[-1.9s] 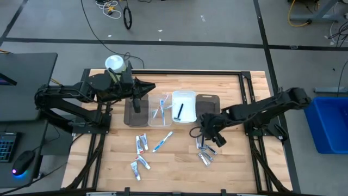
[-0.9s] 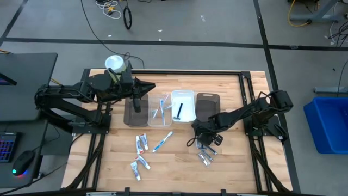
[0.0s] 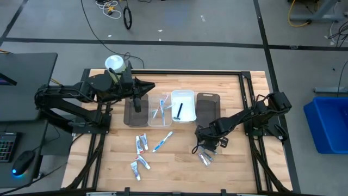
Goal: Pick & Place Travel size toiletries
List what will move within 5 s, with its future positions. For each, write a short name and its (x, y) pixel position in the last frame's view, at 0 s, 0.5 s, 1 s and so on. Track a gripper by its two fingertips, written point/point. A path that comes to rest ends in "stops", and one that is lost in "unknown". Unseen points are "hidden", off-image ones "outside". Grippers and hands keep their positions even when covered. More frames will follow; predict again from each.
dark disposable razor: hidden hidden (203, 139) (193, 138) (188, 127) (185, 116) (184, 104) (185, 103) (184, 105) (185, 111) (185, 114)
robot's right gripper: (209, 141)/(206, 139) (208, 140)/(207, 139) (205, 140)/(204, 139) (192, 138)/(191, 136) (185, 129)/(185, 127) (182, 118)/(182, 117) (183, 106)/(183, 104) (184, 106)/(185, 105) (184, 108)/(185, 107) (184, 109)/(187, 106) (185, 108)/(187, 103)

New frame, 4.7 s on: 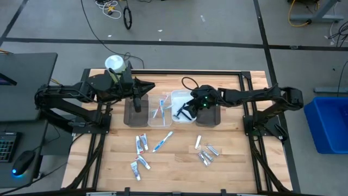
robot's right gripper: (183, 109)/(187, 104) (187, 111)/(187, 107) (191, 129)/(191, 127) (199, 137)/(199, 135) (205, 141)/(204, 139) (207, 147)/(206, 145) (203, 140)/(200, 134) (199, 140)/(195, 134) (202, 142)/(196, 136) stops

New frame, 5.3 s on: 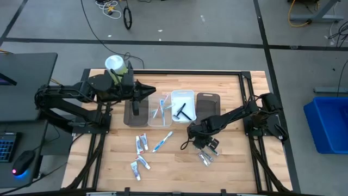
silver nail clipper: (198, 142) hidden hidden hidden hidden hidden (207, 109) (207, 112) (207, 115) hidden (207, 115)
robot's right gripper: (201, 142)/(197, 139) (200, 142)/(198, 140) (200, 143)/(198, 141) (199, 142)/(197, 140) (201, 127)/(200, 124) (208, 116)/(208, 113) (210, 111)/(210, 109) (210, 113)/(211, 110) (209, 115)/(211, 109) (203, 114)/(204, 109) (202, 132)/(201, 127)

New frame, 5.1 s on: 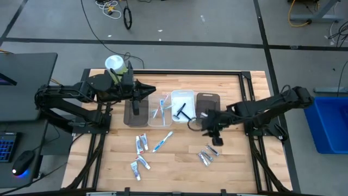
silver nail clipper: (213, 150) hidden hidden hidden hidden hidden hidden hidden (206, 109) stops
robot's right gripper: (203, 135)/(202, 131) (209, 150)/(207, 141) (213, 152)/(212, 143) (212, 151)/(213, 143) (213, 148)/(213, 145) (207, 144)/(207, 141) (205, 117)/(206, 115) (208, 110)/(209, 108) (205, 108)/(210, 101) (205, 104)/(208, 97) (199, 118)/(199, 111)

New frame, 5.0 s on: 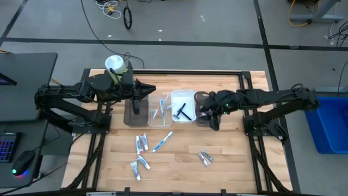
robot's right gripper: (199, 118)/(199, 111) (201, 135)/(201, 131) (208, 148)/(207, 145) (208, 152)/(206, 142) (206, 153)/(203, 143) (204, 149)/(203, 139) (203, 150)/(204, 141) (205, 155)/(208, 147) (205, 155)/(208, 148) (206, 155)/(208, 149) (207, 152)/(208, 150)

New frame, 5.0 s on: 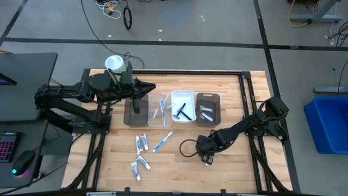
robot's right gripper: (207, 152)/(208, 150) (205, 149)/(206, 147) (202, 128)/(203, 127) (207, 109)/(208, 107) (207, 114)/(208, 112) (205, 118)/(206, 116) (204, 120)/(207, 114) (199, 120)/(200, 114) (201, 137)/(201, 133) (205, 148)/(205, 145) (200, 156)/(200, 155)

